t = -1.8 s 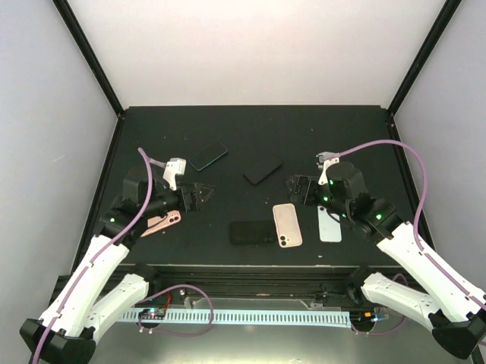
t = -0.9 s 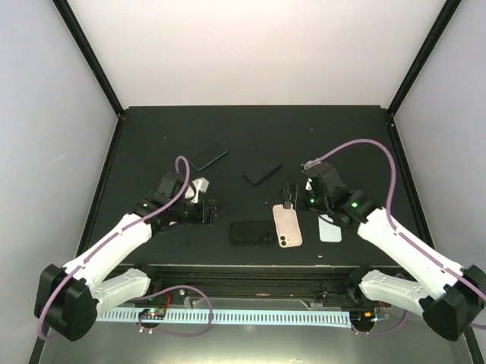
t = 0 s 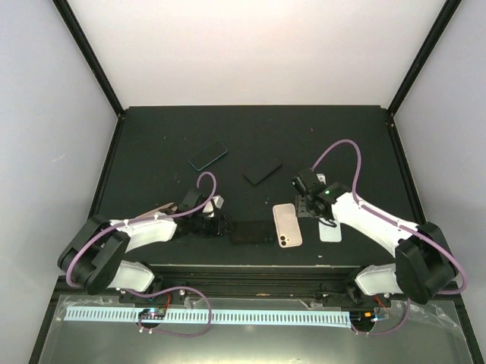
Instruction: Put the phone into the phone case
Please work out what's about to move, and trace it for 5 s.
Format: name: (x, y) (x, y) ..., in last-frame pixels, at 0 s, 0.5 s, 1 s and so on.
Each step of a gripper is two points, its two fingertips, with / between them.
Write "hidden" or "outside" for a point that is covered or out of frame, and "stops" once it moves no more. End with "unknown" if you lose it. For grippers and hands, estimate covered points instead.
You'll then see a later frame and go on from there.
black phone case: (252, 232) (254, 231) (241, 225) (238, 230) (239, 231) (239, 231) (238, 229) (237, 226) (241, 226) stops
light blue phone: (329, 222) (329, 222) (329, 222) (329, 222) (327, 222) (326, 221) (324, 220) (323, 219) (323, 219) (317, 213) (298, 205)
left gripper: (232, 226)/(231, 231) (232, 224)/(230, 229) (220, 223)/(218, 228) (215, 234)/(213, 239) (223, 229)/(221, 234) (232, 223)/(229, 229) (235, 220)/(232, 226) (229, 221)/(227, 226) (230, 222)/(228, 227) (230, 211)/(229, 216) (232, 196)/(230, 200)
right gripper: (296, 205)/(298, 215) (314, 210)/(338, 217) (314, 211)/(343, 219) (313, 211)/(342, 219) (313, 211)/(341, 219) (312, 211)/(340, 218) (312, 211)/(338, 217) (310, 213)/(337, 219) (310, 217)/(336, 223) (305, 211)/(329, 216) (289, 207)/(310, 210)

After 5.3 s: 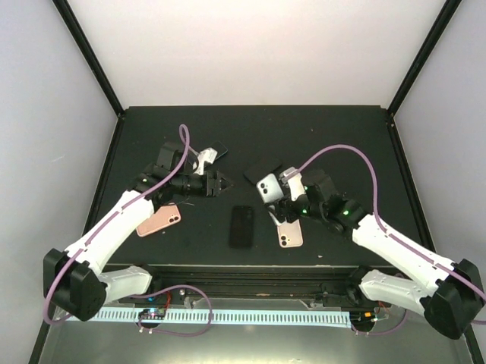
light blue phone: (273, 199) (255, 211) (246, 216) (246, 214) (246, 211) (245, 212) (247, 211) (256, 199) (261, 202) (253, 221) (247, 224)
left gripper: (234, 183)/(232, 187) (241, 190)/(239, 193) (239, 193)/(237, 197) (235, 196)/(232, 200) (229, 197)/(226, 201) (226, 198)/(222, 204) (223, 195)/(219, 204) (214, 187)/(212, 192) (224, 207)/(222, 212) (231, 218)/(229, 223) (235, 223)/(233, 226)
right gripper: (268, 209)/(286, 211) (251, 220)/(268, 217) (244, 223)/(260, 218) (246, 222)/(261, 219) (251, 220)/(261, 222) (250, 215)/(256, 222) (250, 217)/(256, 221) (259, 213)/(264, 211) (267, 204)/(267, 211) (260, 218)/(262, 225) (253, 221)/(256, 226)

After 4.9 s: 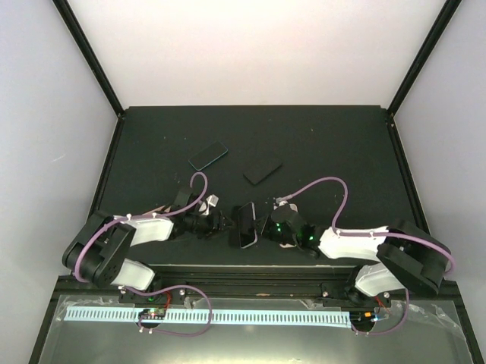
left gripper: (235, 223)/(233, 226) (236, 225)/(234, 228) (238, 225)/(235, 228) (240, 226)/(237, 229) (237, 221)/(234, 224) (238, 214)/(235, 217) (239, 214)/(236, 217) (239, 214)/(236, 217) (239, 214)/(236, 217) (235, 217)/(233, 220) (233, 219)/(231, 222)
right gripper: (254, 221)/(257, 226) (252, 221)/(255, 225) (250, 219)/(254, 223) (251, 217)/(254, 222) (252, 215)/(256, 220) (255, 214)/(257, 219) (257, 212)/(258, 218) (257, 212)/(259, 218) (257, 212)/(258, 217) (251, 215)/(255, 220) (245, 215)/(252, 220)

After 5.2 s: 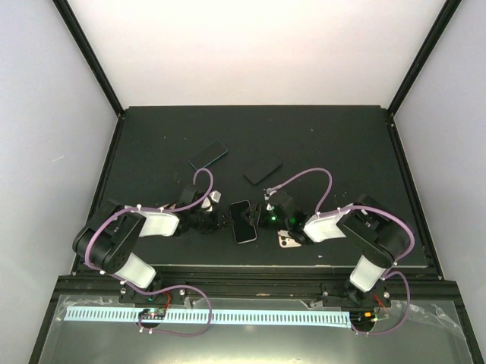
black phone case: (243, 222) (241, 224) (234, 222) (232, 222) (234, 222) (238, 213) (237, 209) (236, 209) (238, 214) (238, 210) (238, 194)
light blue phone: (243, 222) (241, 224) (234, 222) (232, 221) (234, 221) (238, 213) (237, 209) (236, 208) (238, 214) (238, 210) (238, 194)
left gripper: (232, 220)/(231, 223) (229, 221)/(228, 224) (227, 221)/(225, 224) (226, 224)/(224, 227) (229, 223)/(226, 227) (230, 217)/(228, 219) (228, 212)/(227, 215) (227, 211)/(226, 213) (228, 214)/(227, 217) (229, 211)/(228, 213) (229, 196)/(228, 199)
right gripper: (244, 214)/(251, 219) (242, 213)/(249, 218) (237, 210)/(242, 215) (236, 214)/(241, 218) (239, 216)/(243, 219) (246, 209)/(248, 212) (246, 201)/(248, 204) (245, 195)/(246, 198) (247, 190)/(249, 192) (247, 192)/(249, 194) (248, 206)/(250, 209)

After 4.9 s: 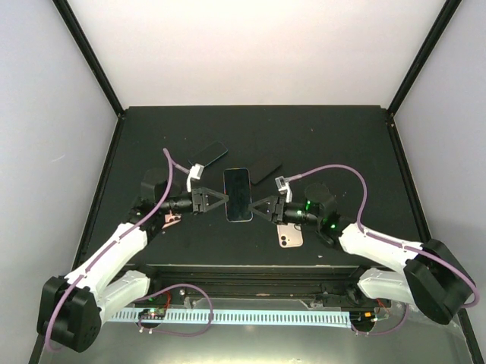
black phone case: (238, 195) (238, 191) (240, 193) (261, 187) (288, 187) (306, 193) (307, 193) (314, 193) (315, 195) stops
light blue phone: (238, 195) (238, 191) (240, 193) (261, 187) (288, 187) (306, 193) (307, 193) (314, 193) (315, 194) stops
salmon pink phone case: (157, 220) (157, 220) (157, 220) (157, 220) (157, 220) (157, 220) (157, 220) (158, 219) (180, 214) (201, 209) (211, 206)
left gripper: (229, 197)/(228, 199) (229, 194)/(228, 197) (230, 195)/(229, 197) (228, 192)/(226, 196) (210, 193)/(208, 198) (190, 197)/(187, 202) (192, 200)/(188, 206) (196, 197)/(192, 204) (219, 194)/(216, 201) (243, 191)/(240, 198) (259, 181)/(254, 189)
right gripper: (248, 206)/(250, 209) (248, 208)/(250, 211) (250, 210)/(252, 212) (268, 203)/(270, 206) (295, 200)/(297, 204) (312, 202)/(315, 207) (314, 202)/(316, 207) (321, 202)/(323, 207) (321, 198)/(324, 207) (320, 194)/(325, 206) (319, 190)/(325, 205)

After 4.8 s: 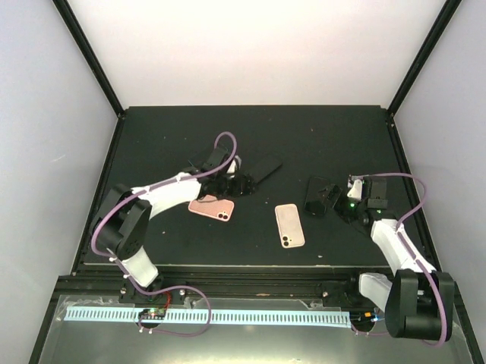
salmon pink phone case: (211, 206) (211, 206) (211, 206) (211, 206) (211, 206) (211, 206) (211, 206) (211, 206) (211, 206) (211, 206) (225, 213)
left gripper: (257, 183)/(254, 190) (264, 178)/(255, 186) (271, 174)/(255, 182) (275, 171)/(256, 181) (271, 175)/(257, 184) (272, 185)/(262, 192) (243, 178)/(238, 186) (211, 171)/(211, 181) (200, 183)/(199, 193) (201, 185)/(199, 196) (216, 197)/(207, 209)
right gripper: (319, 191)/(325, 206) (319, 190)/(325, 205) (319, 188)/(324, 204) (319, 187)/(324, 204) (320, 187)/(325, 205) (320, 189)/(325, 205) (304, 176)/(303, 194) (284, 161)/(279, 180) (259, 163)/(273, 177) (250, 170)/(274, 181) (250, 174)/(275, 183)

